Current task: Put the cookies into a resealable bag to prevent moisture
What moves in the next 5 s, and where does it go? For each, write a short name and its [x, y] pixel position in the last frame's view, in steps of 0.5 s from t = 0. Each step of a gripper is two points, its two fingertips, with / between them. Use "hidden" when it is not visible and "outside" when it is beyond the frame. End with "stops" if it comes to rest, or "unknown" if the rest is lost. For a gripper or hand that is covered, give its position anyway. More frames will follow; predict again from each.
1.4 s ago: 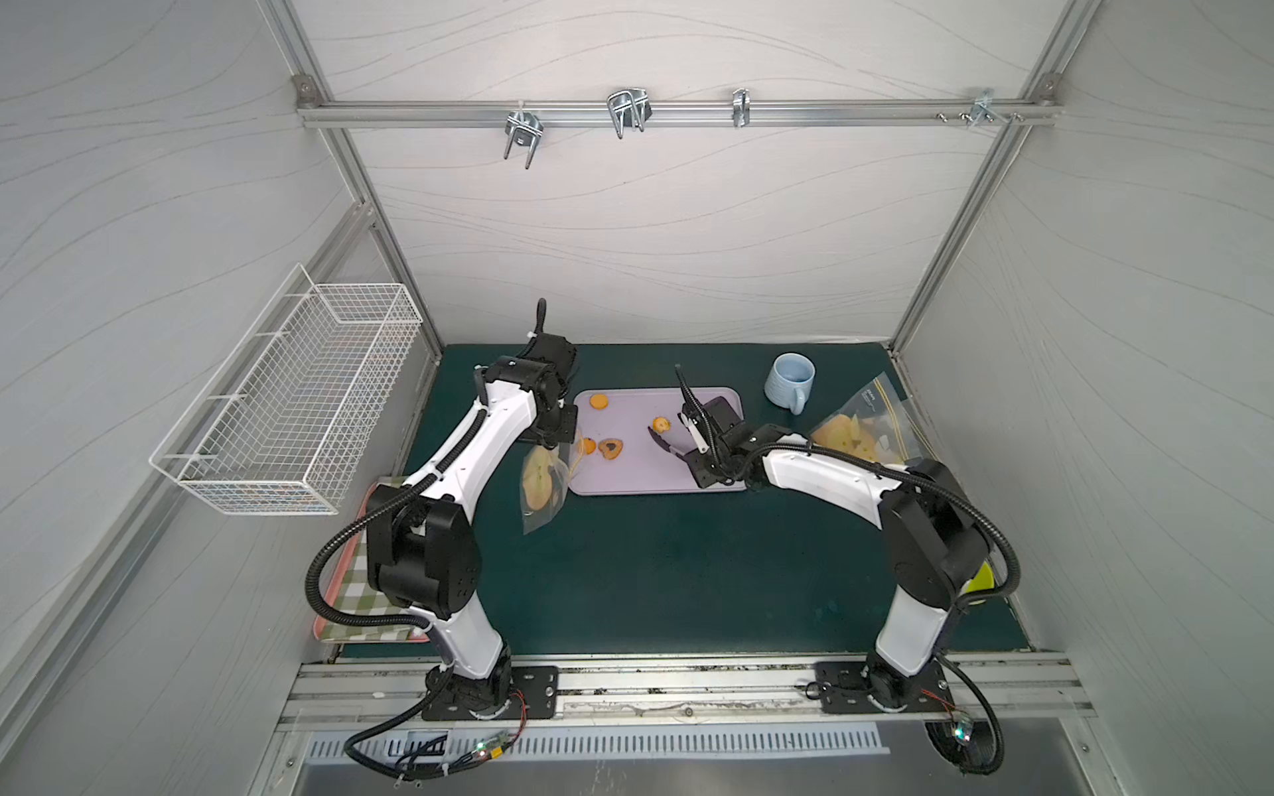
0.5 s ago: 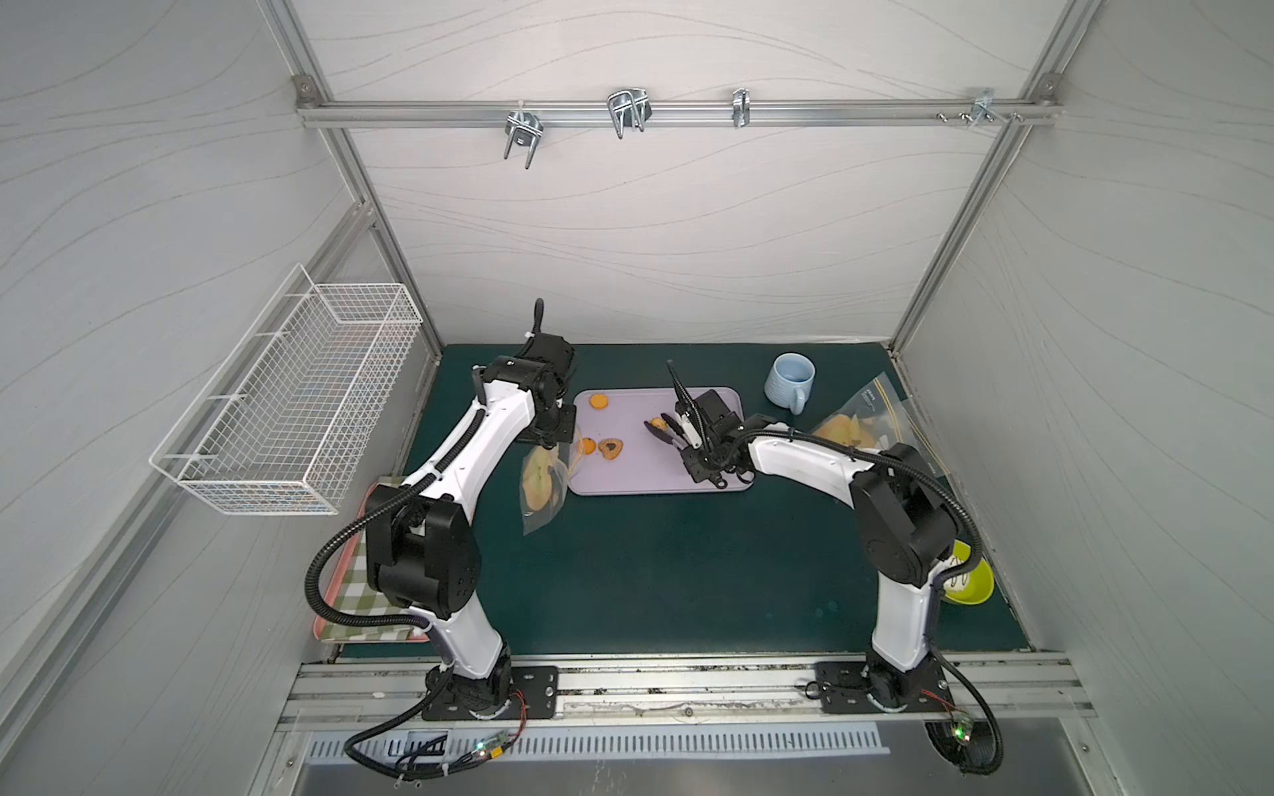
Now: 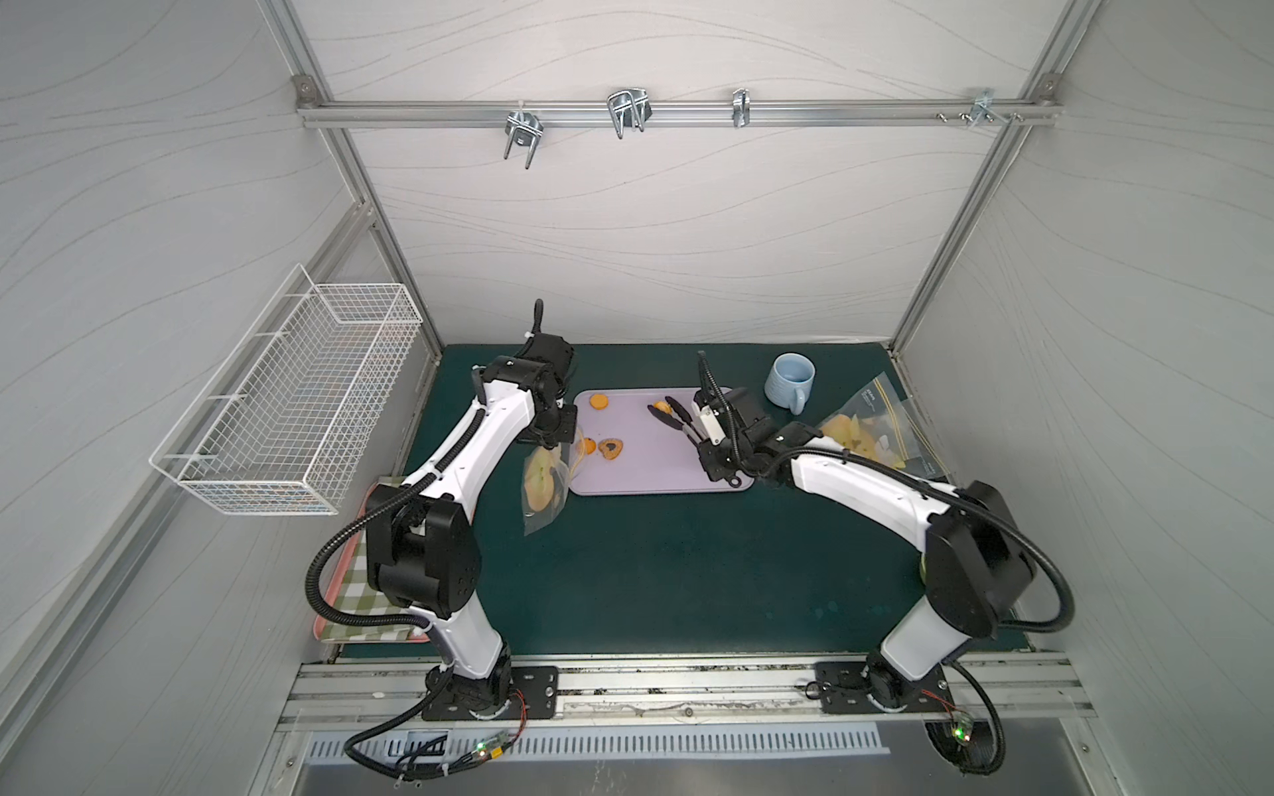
clear resealable bag: [543, 486] [546, 486] [548, 487] [545, 488] [533, 480] [535, 477] [554, 458] [561, 460] [562, 461] [549, 460] [546, 460]
black kitchen tongs: [693, 436] [668, 446] [643, 456] [627, 462] [619, 463] [615, 465] [625, 458] [646, 457] [669, 460] [659, 468] [644, 466]
round orange cookie: [661, 406] [630, 422] [600, 437] [583, 447] [575, 453] [570, 457] [587, 445] [580, 463] [571, 476] [558, 474] [554, 474]
robot's left gripper: [552, 439]/[552, 439] [558, 441]/[558, 441] [560, 442]/[560, 442] [562, 443]/[562, 443] [565, 443]/[566, 443] [571, 448]/[572, 448] [578, 440]/[579, 440] [574, 439]/[575, 439] [561, 438]/[561, 438] [542, 434]/[543, 434] [542, 435]/[542, 435]
robot's right gripper: [702, 454]/[713, 448] [668, 472]/[677, 462] [657, 478]/[665, 468] [651, 480]/[657, 471] [642, 480]/[649, 471] [629, 475]/[635, 467] [633, 473]/[647, 458] [656, 476]/[670, 460] [684, 480]/[699, 467] [673, 492]/[689, 477] [654, 486]/[669, 470]

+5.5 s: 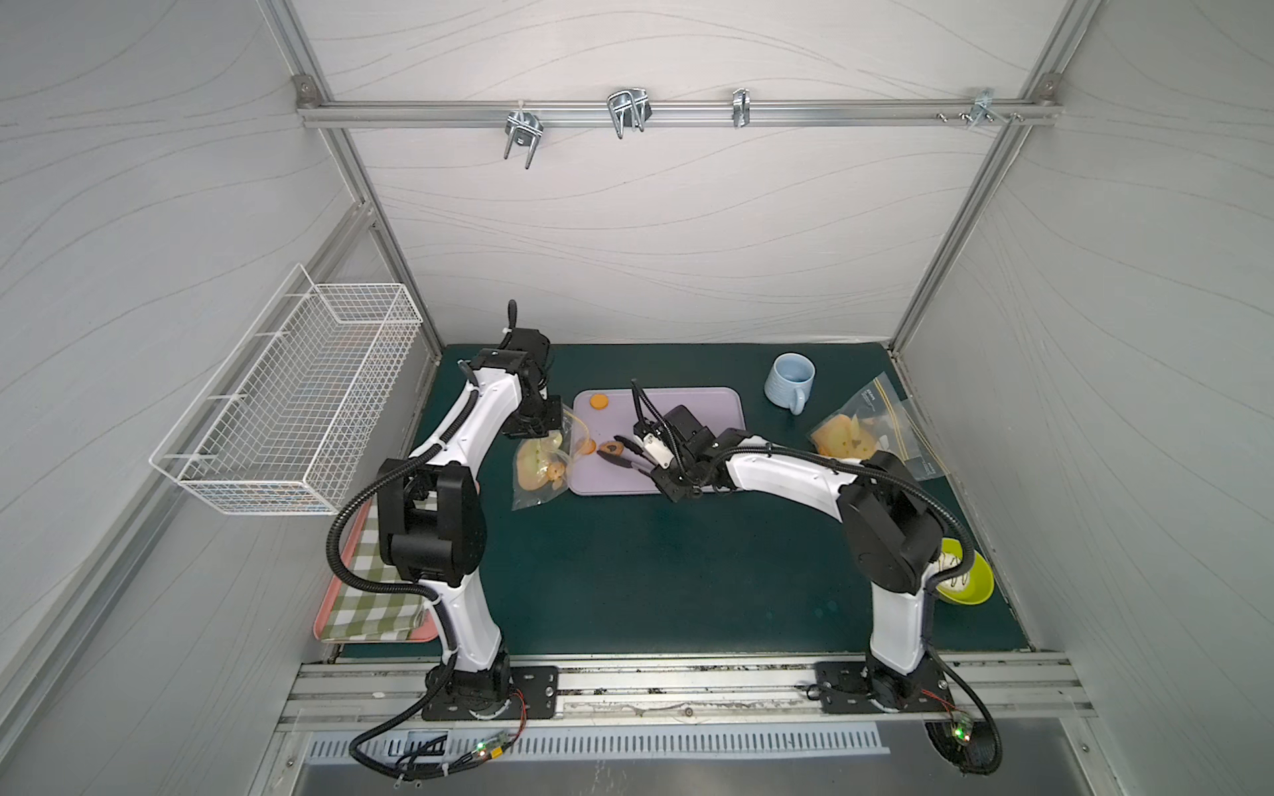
black kitchen tongs: [643, 466] [650, 430] [616, 445] [621, 448] [658, 455] [638, 463] [623, 465] [626, 461] [649, 447] [639, 440] [624, 442]
heart-shaped cookie with dark centre: [611, 448] [617, 405] [578, 424] [540, 482] stops
round orange cookie: [587, 446] [587, 446] [587, 446] [587, 446] [587, 446] [587, 446] [587, 446] [587, 444] [614, 429] [601, 419] [565, 455]
robot's right gripper: [658, 480]/[668, 469] [671, 447]/[684, 437] [633, 462]/[643, 449] [637, 471]/[652, 453] [675, 473]/[691, 459] [641, 482]/[656, 466] [633, 484]/[647, 467] [631, 477]/[642, 463] [654, 471]/[664, 461] [661, 450]/[672, 439] [636, 465]/[646, 453]

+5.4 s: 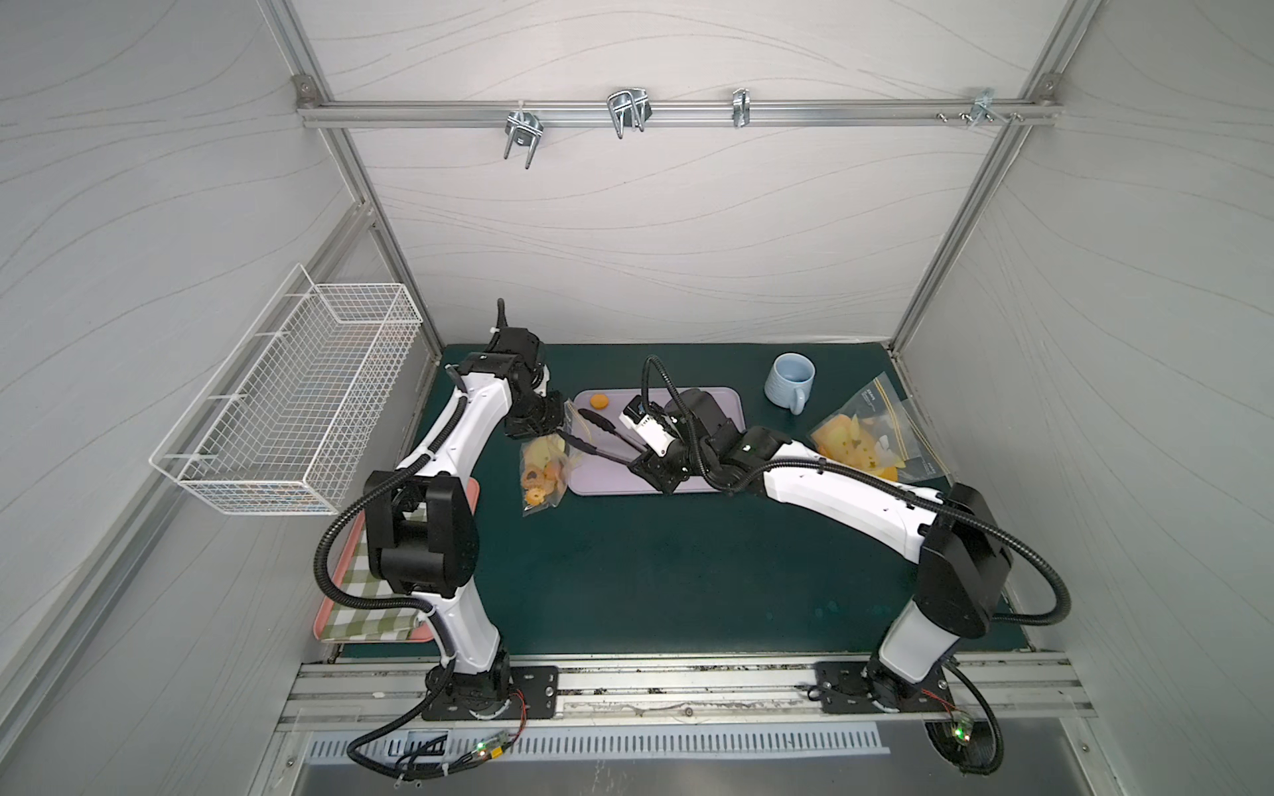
black kitchen tongs: [615, 444] [637, 439] [648, 434] [636, 428] [629, 425] [629, 430] [659, 417] [637, 438] [626, 443] [632, 446] [734, 453]
round orange cookie: [599, 402] [599, 402] [599, 402] [599, 402] [599, 403] [597, 406] [627, 389] [592, 414] [574, 441] [560, 463] [562, 455]
robot's right gripper: [631, 467]/[644, 450] [677, 446]/[692, 434] [650, 449]/[665, 437] [635, 440]/[651, 428] [628, 433]/[642, 422] [633, 441]/[644, 432] [668, 432]/[682, 423] [659, 456]/[670, 444] [640, 466]/[650, 452] [643, 470]/[656, 453] [751, 478]/[772, 471]

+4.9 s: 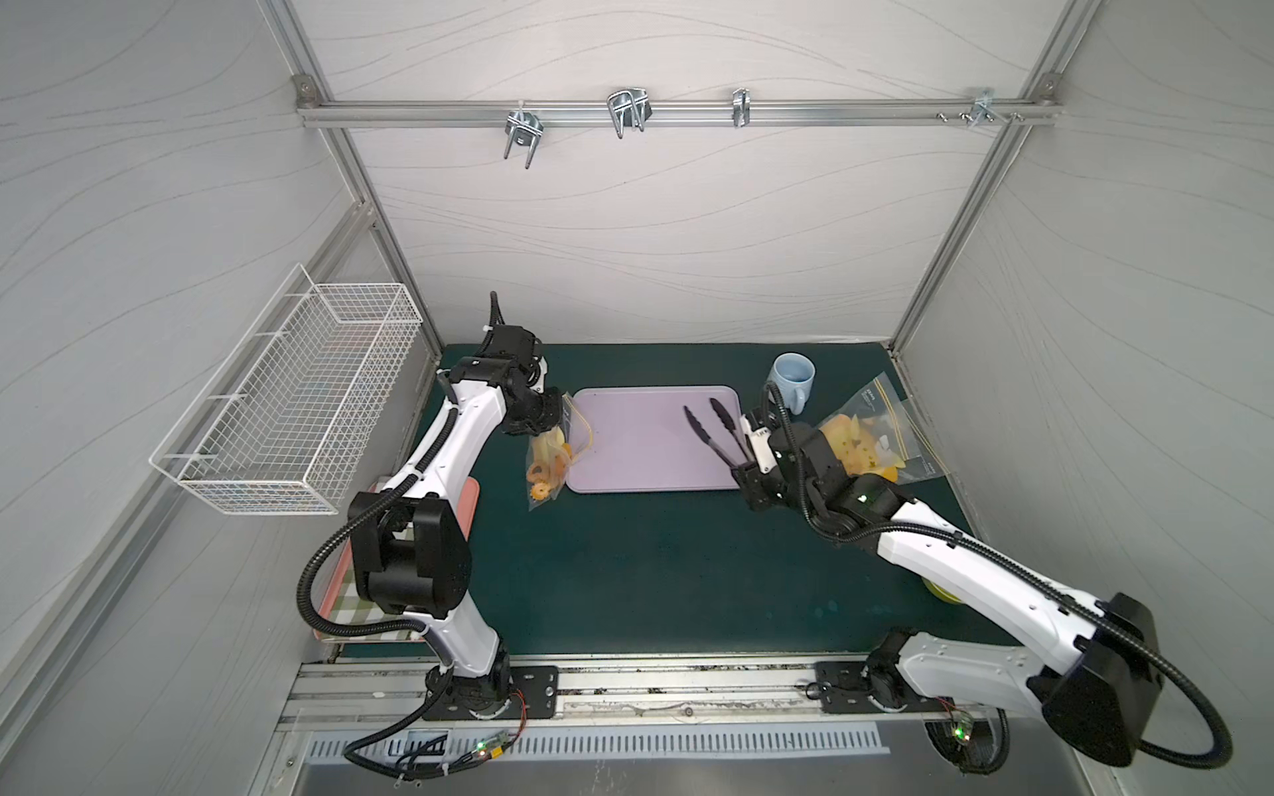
clear resealable bag: [555, 452] [561, 446] [559, 445] [560, 444] [596, 458] [627, 494] [636, 503] [639, 504] [635, 507] [635, 505] [661, 494]
black kitchen tongs: [727, 446] [784, 501] [784, 511] stops
round orange cookie: [545, 478] [551, 474] [550, 474] [551, 474] [590, 489] [620, 523] [625, 529] [627, 527] [627, 527] [631, 525] [666, 521]
heart-shaped cookie with dark centre: [541, 474] [547, 470] [546, 470] [547, 470] [586, 485] [615, 519] [619, 525] [621, 523] [621, 523] [625, 521] [657, 517]
round orange cookie: [539, 490] [547, 486] [546, 486] [547, 486] [587, 501] [617, 535] [621, 541] [623, 539] [623, 539] [631, 537] [675, 533]
round orange cookie: [561, 456] [567, 450] [566, 451] [567, 456] [599, 475] [624, 508] [630, 515] [633, 514] [633, 515] [633, 517] [667, 521]
robot's left gripper: [555, 424]/[556, 424] [554, 422]/[555, 422] [548, 424]/[548, 423] [536, 419]/[537, 418] [575, 433]/[575, 433] [606, 473]/[607, 472] [635, 464]/[635, 464] [638, 460]/[639, 460] [637, 460]/[638, 459] [632, 452]/[637, 448] [560, 420]/[609, 411]
robot's right gripper: [733, 469]/[753, 460] [785, 506]/[806, 504] [774, 520]/[803, 518] [774, 489]/[816, 488] [730, 475]/[766, 462] [734, 482]/[769, 465] [722, 526]/[754, 499] [670, 537]/[692, 521] [656, 508]/[672, 499] [657, 496]/[658, 496] [693, 485]/[693, 485]

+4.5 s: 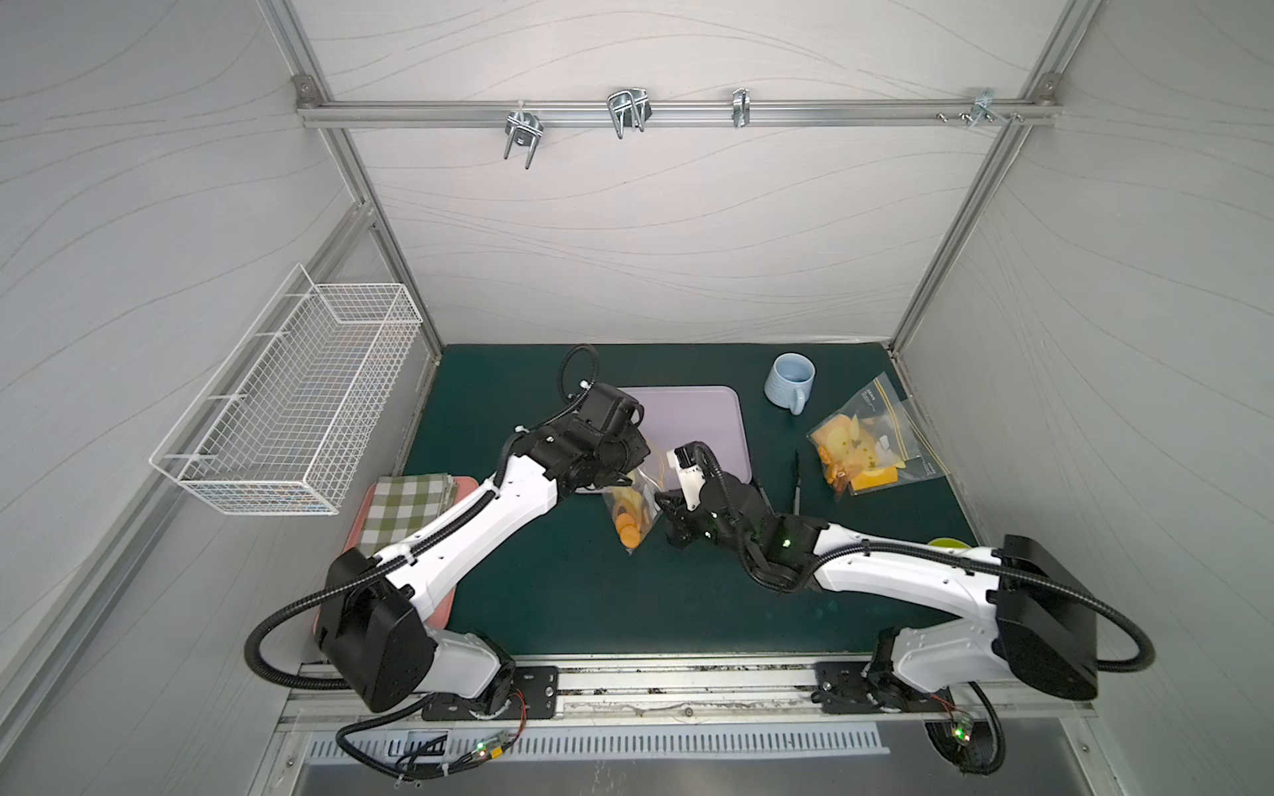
clear resealable bag: [635, 505] [661, 494] [686, 486] [701, 492] [698, 503] [699, 500] [697, 503] [684, 514] [648, 527] [645, 533] [641, 539]
round orange cookie: [631, 525] [666, 521] [699, 516] [715, 519] [713, 533] [715, 527] [713, 531] [692, 539] [632, 541] [634, 551] [637, 561]
heart-shaped cookie with dark centre: [625, 521] [657, 517] [686, 512] [701, 515] [697, 530] [699, 525] [697, 529] [676, 536] [627, 539] [627, 548] [627, 558]
round orange cookie: [631, 537] [675, 533] [715, 528] [736, 529] [733, 542] [733, 536] [731, 539] [707, 546] [636, 551] [640, 559] [644, 568]
round orange cookie: [633, 517] [667, 521] [699, 522] [717, 525] [715, 538] [717, 532] [715, 535] [692, 543] [626, 544] [630, 550] [634, 556]
robot's left gripper: [632, 452]/[637, 448] [560, 420]/[609, 411] [595, 430]/[635, 458] [625, 439]/[649, 490] [645, 467]/[650, 495] [648, 474]/[651, 496] [649, 482]/[650, 490] [641, 483]/[641, 483] [636, 487]/[636, 487] [649, 505]/[649, 506] [648, 512]/[649, 512]
robot's right gripper: [657, 496]/[658, 496] [693, 485]/[693, 485] [733, 469]/[733, 469] [749, 476]/[749, 476] [747, 487]/[747, 487] [749, 488]/[749, 488] [749, 488]/[749, 488] [754, 491]/[755, 488] [745, 501]/[754, 479] [718, 499]/[732, 473] [679, 524]/[682, 494]

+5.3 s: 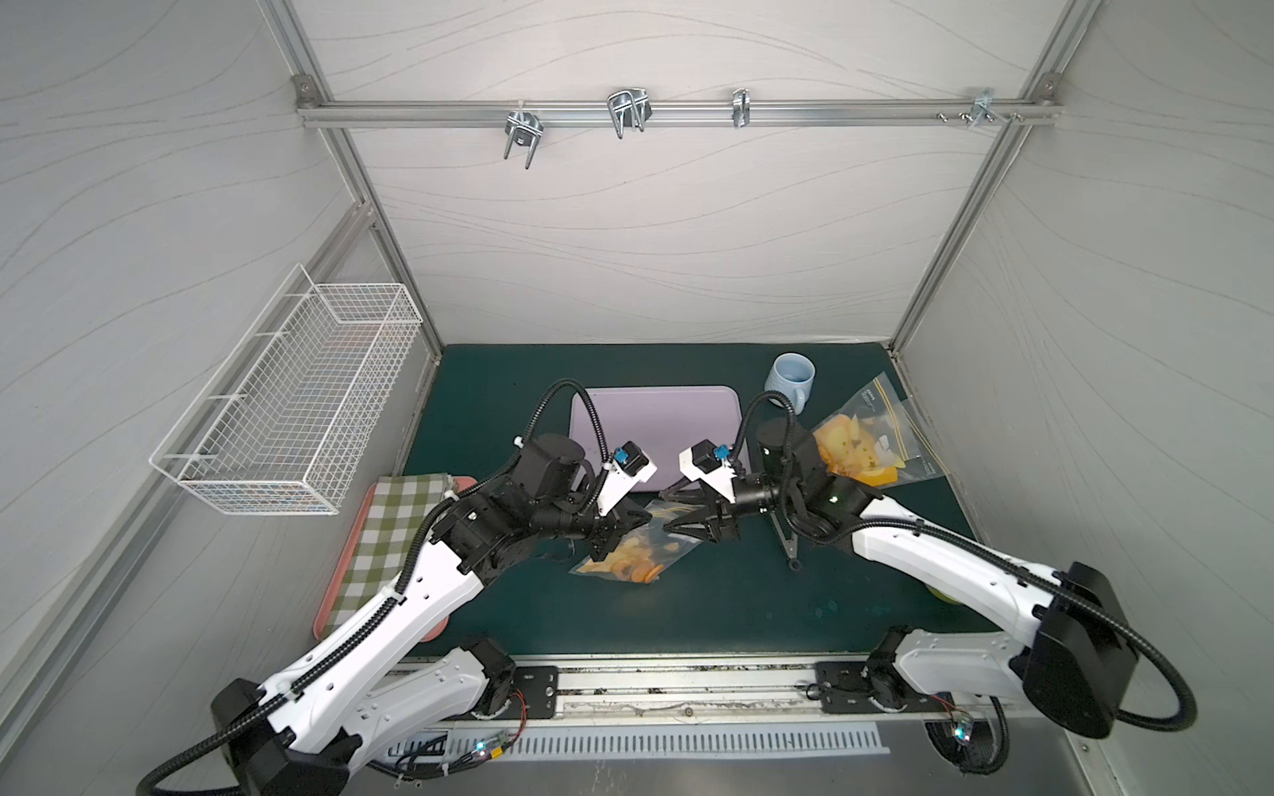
robot's right gripper: [664, 525]/[664, 496] [653, 520]/[653, 513] [655, 520]/[655, 520] [656, 525]/[656, 524] [656, 524]/[656, 522] [666, 525]/[666, 525] [673, 528]/[674, 524] [682, 544]/[685, 523] [680, 539]/[684, 520] [688, 524]/[688, 523] [688, 533]/[688, 532]

